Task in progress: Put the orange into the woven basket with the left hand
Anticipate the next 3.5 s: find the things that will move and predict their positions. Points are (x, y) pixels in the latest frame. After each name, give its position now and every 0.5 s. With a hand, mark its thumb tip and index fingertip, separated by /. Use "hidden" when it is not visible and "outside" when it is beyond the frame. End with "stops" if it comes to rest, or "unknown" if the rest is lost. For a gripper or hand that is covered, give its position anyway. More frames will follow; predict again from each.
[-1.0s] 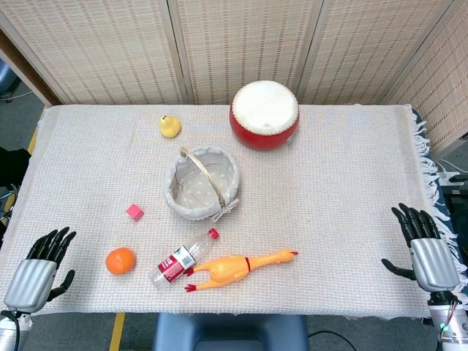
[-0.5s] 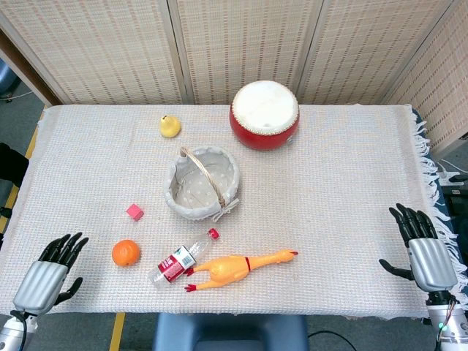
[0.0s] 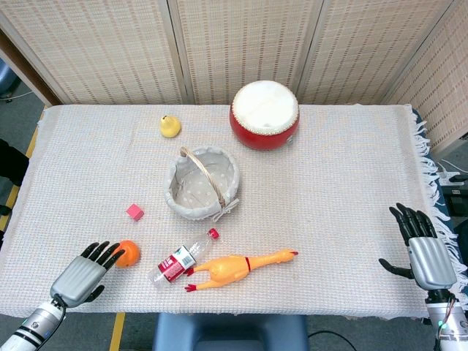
orange: (127, 253) (127, 253) (128, 247) (142, 228) (192, 207) (212, 188) (198, 182) (192, 185)
left robot hand: (102, 287)/(124, 251) (118, 278)/(142, 244) (122, 263)/(141, 231) (137, 243)/(150, 213) (187, 222)/(201, 191) (207, 203)/(217, 175) (187, 195)/(196, 166) (172, 196)/(182, 160)

